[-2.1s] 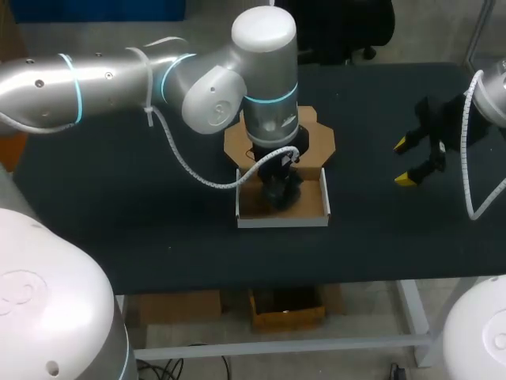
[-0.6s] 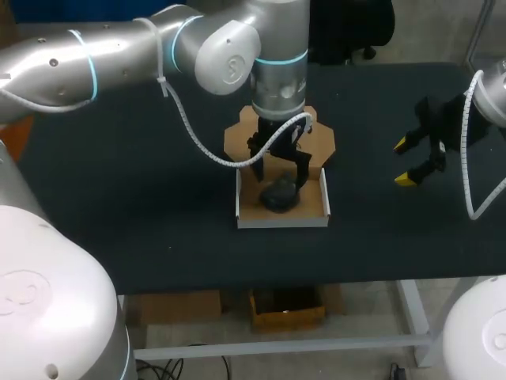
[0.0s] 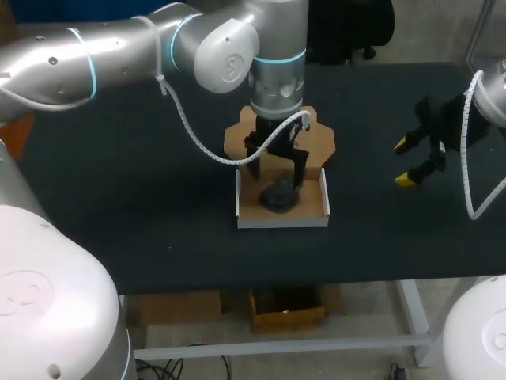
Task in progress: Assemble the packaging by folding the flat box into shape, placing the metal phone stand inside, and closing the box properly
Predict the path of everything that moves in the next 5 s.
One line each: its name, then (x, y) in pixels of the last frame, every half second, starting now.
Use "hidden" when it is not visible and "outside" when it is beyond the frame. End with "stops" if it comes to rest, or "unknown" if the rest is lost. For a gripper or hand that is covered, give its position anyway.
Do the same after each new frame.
cardboard mailer box: (281, 169) (281, 169) (281, 169) (281, 169) (281, 169) (282, 173) (282, 176) (281, 179) (281, 182) stops
dark metal phone stand: (280, 194) (280, 194) (280, 194) (280, 194) (280, 194) (281, 198) (282, 202) (282, 205) (282, 209) stops
robot's left gripper: (275, 176) (272, 173) (274, 183) (281, 195) (284, 207) (286, 218) (286, 223) (286, 231) (287, 222) (268, 196) (236, 173)

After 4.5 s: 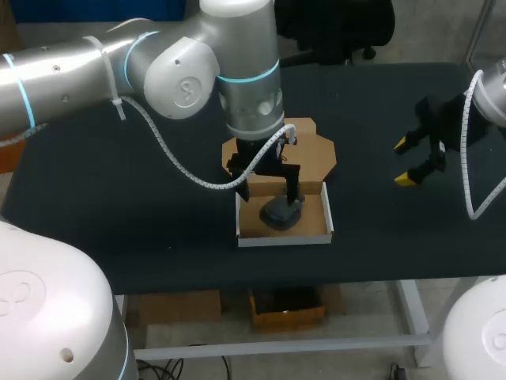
robot's left gripper: (268, 196) (236, 173) (226, 161) (219, 157) (212, 151) (213, 151) (218, 152) (229, 154) (236, 156) stops
robot's right gripper: (402, 162) (402, 162) (402, 162) (402, 162) (402, 162) (399, 154) (395, 140) (391, 127) (387, 121) (382, 118) (381, 116)

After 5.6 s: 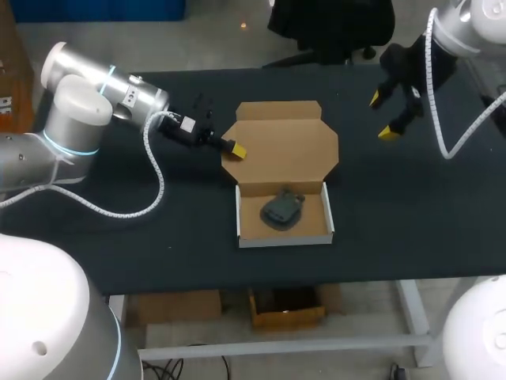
cardboard mailer box: (281, 174) (281, 174) (281, 173) (281, 173) (281, 173) (281, 176) (283, 179) (284, 182) stops
robot's right gripper: (380, 117) (381, 116) (379, 111) (365, 88) (349, 79) (344, 78) (337, 78) (333, 76) (332, 76) (333, 76) (309, 70)

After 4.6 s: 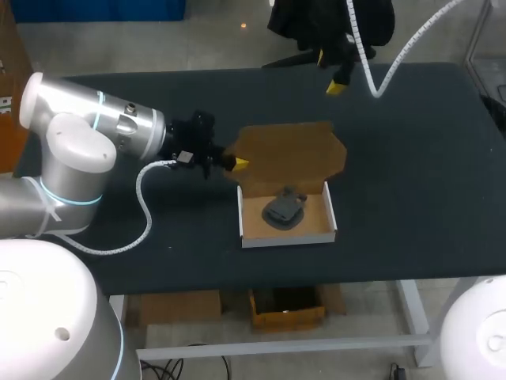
robot's right gripper: (329, 74) (305, 71) (289, 89) (284, 107) (286, 116) (289, 123) (288, 128) (287, 131) (286, 132) (285, 135) (284, 136)

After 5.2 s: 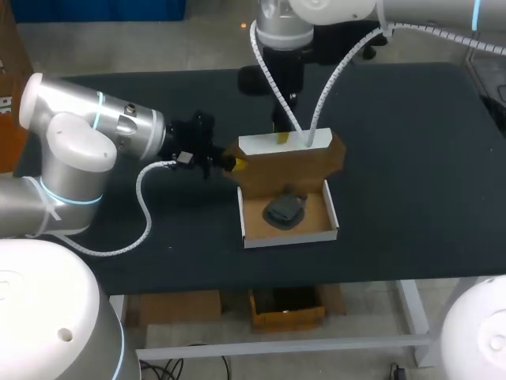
cardboard mailer box: (286, 188) (286, 188) (286, 188) (286, 188) (286, 193) (286, 199) (287, 203) (287, 206) (287, 209) stops
robot's left gripper: (241, 160) (241, 160) (241, 160) (241, 160) (240, 166) (239, 172) (241, 175) (241, 177) (241, 182) (242, 185) (242, 186)
robot's right gripper: (280, 133) (286, 114) (295, 93) (291, 94) (291, 94) (291, 94) (291, 94) (292, 99) (299, 102) (309, 119) (324, 135)

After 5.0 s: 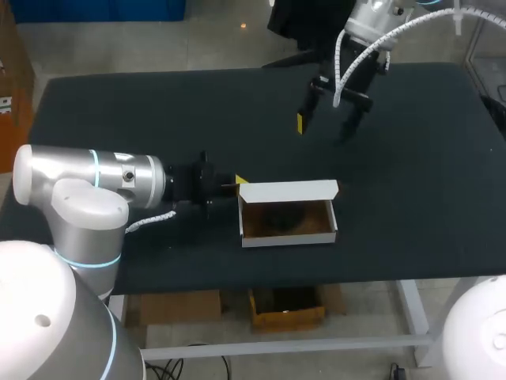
robot's left gripper: (242, 186) (242, 187) (243, 191) (243, 193) (244, 195) (244, 195) (242, 197) (242, 196) (232, 198) (201, 192) (188, 166)
robot's right gripper: (324, 135) (323, 138) (329, 150) (332, 165) (338, 181) (339, 184) stops

